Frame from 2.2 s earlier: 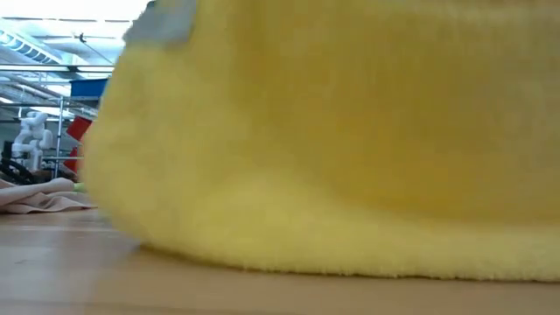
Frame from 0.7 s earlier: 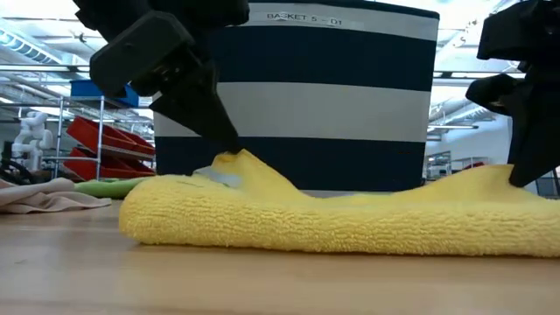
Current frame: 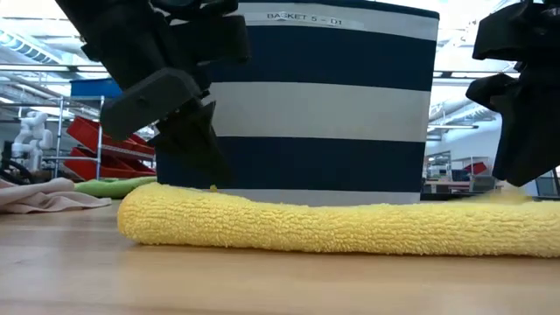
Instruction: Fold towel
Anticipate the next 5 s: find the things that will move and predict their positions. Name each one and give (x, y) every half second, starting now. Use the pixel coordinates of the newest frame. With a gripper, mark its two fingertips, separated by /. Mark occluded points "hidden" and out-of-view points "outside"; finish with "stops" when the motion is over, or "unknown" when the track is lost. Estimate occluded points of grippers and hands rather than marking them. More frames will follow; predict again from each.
yellow towel: (350, 224) (350, 224) (350, 224) (350, 224) (350, 224) (350, 226) (343, 225) (330, 211) (314, 180) (318, 173) (323, 174)
robot's left gripper: (232, 173)/(233, 178) (240, 161)/(243, 169) (303, 125)/(304, 120) (346, 91)/(348, 80) (378, 132)/(384, 127) (375, 163)/(380, 162) (377, 199)/(384, 203) (377, 213)/(384, 217) (390, 196)/(399, 198) (373, 163)/(380, 164) (276, 155)/(272, 159)
robot's right gripper: (513, 182)/(499, 178) (523, 187)/(499, 178) outside/(521, 151) outside outside outside outside (485, 116)/(485, 116) (367, 55)/(367, 55) (364, 56)/(364, 56) (372, 59)/(372, 59)

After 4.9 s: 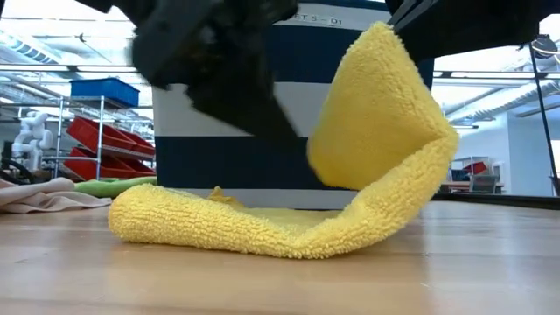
yellow towel: (326, 173) (313, 175) (294, 171) (283, 176) (271, 180) (266, 188) (270, 204) (274, 211) (277, 211) (275, 208) (274, 204)
robot's left gripper: (300, 144)/(298, 146) (230, 176)/(221, 184) (193, 170)/(182, 178) (216, 208)/(208, 214) (223, 213)/(214, 220) (226, 211)/(218, 218) (228, 211)/(220, 218) (246, 150)/(240, 148) (236, 171)/(233, 163) (240, 190)/(244, 183) (248, 189)/(256, 172)
robot's right gripper: (372, 60)/(372, 60) (348, 64)/(348, 64) (327, 57)/(327, 57) (329, 98)/(329, 98) (266, 52)/(266, 52) (240, 146)/(240, 145) (275, 120)/(260, 108) (346, 149)/(319, 141) (352, 179)/(329, 167) (357, 185)/(334, 172) (358, 186)/(334, 173)

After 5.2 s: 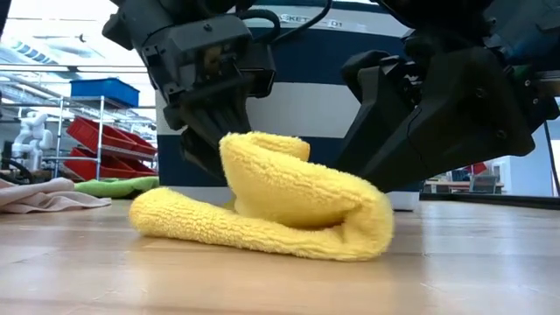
yellow towel: (273, 202) (274, 198) (281, 192) (257, 199) (254, 207) (242, 207) (414, 218) (477, 214) stops
robot's left gripper: (252, 189)/(262, 173) (259, 180)/(259, 180) (264, 140)/(264, 140) (245, 153)/(245, 153) (238, 150)/(239, 152) (230, 134)/(227, 134) (228, 132)/(223, 131) (244, 118)/(240, 112) (280, 131)/(270, 117) (346, 164)/(336, 156) (363, 178)/(353, 181)
robot's right gripper: (358, 186)/(334, 173) (358, 186)/(335, 173) (375, 209)/(350, 195) (321, 172)/(307, 163) (328, 179)/(309, 172) (350, 266)/(334, 251) outside outside outside/(541, 179) (494, 180)/(452, 169) (543, 192)/(486, 188)

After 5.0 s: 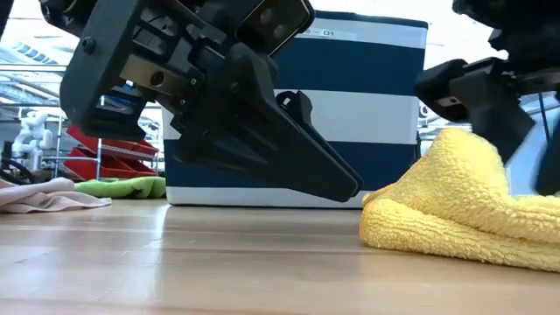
yellow towel: (477, 214) (477, 215) (446, 223) (433, 220) (431, 221) (429, 222) (426, 220) (419, 217) (406, 218) stops
robot's left gripper: (363, 178)/(353, 181) (360, 183)/(346, 187) (337, 210)/(320, 222) (308, 235)/(307, 236) (308, 235)/(307, 235) (307, 236)/(306, 236) (297, 243)/(297, 243) (293, 246)/(293, 246) (288, 249)/(287, 250) (287, 250)/(286, 250) (291, 247)/(290, 247)
robot's right gripper: (543, 192)/(486, 188) outside/(514, 249) (480, 244)/(428, 233) (442, 186)/(408, 179) (332, 166)/(317, 162) (312, 224)/(301, 216) (309, 212)/(308, 212) (337, 199)/(337, 199) (334, 199)/(333, 197) (350, 169)/(337, 159) (366, 165)/(349, 159)

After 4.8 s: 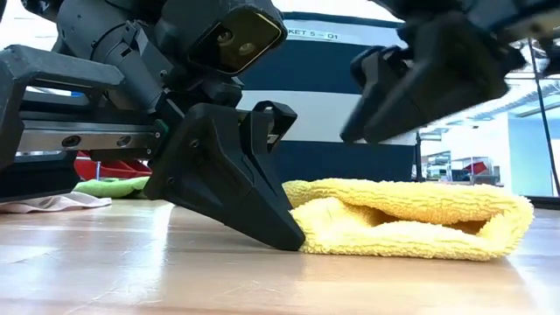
yellow towel: (409, 219) (409, 219) (407, 221) (406, 221) (409, 222) (428, 220) (448, 217) (451, 220) (451, 226) stops
robot's left gripper: (289, 249)/(288, 249) (292, 245)/(292, 246) (295, 243)/(295, 244) (296, 243)/(295, 243) (296, 243)/(296, 243) (297, 241)/(297, 242) (301, 239)/(301, 239) (302, 239)/(302, 239) (304, 236)/(304, 237) (311, 231)/(311, 231) (316, 225)/(310, 232)
robot's right gripper: (373, 144)/(350, 143) (347, 157)/(332, 154) (352, 200)/(338, 189) (355, 201)/(346, 194) (357, 205)/(356, 204) (409, 205)/(409, 205) (409, 109)/(409, 109) (443, 177)/(443, 177) (453, 189)/(452, 189) (429, 255)/(427, 254) (498, 96)/(417, 107)

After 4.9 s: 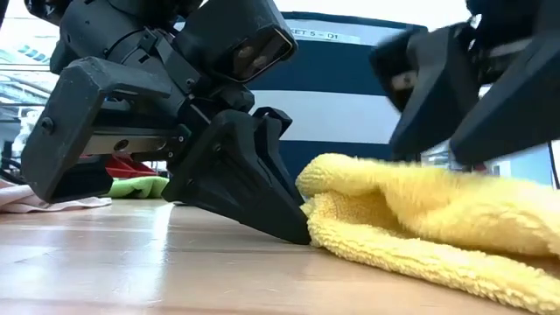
yellow towel: (451, 227) (445, 227) (439, 227) (457, 165) (480, 88) (449, 117) (400, 119) (425, 165) (482, 232) (486, 234) (518, 220)
robot's left gripper: (315, 227)/(310, 232) (313, 205)/(305, 214) (283, 143)/(274, 146) (297, 108)/(288, 108) (295, 121)/(286, 123) (291, 130)/(283, 132) (291, 143)/(284, 146) (287, 147)/(280, 150) stops
robot's right gripper: (457, 148)/(403, 146) outside outside/(558, 200) outside outside (452, 48)/(451, 48) (395, 70)/(395, 70) outside/(550, 84) outside/(537, 84) outside outside

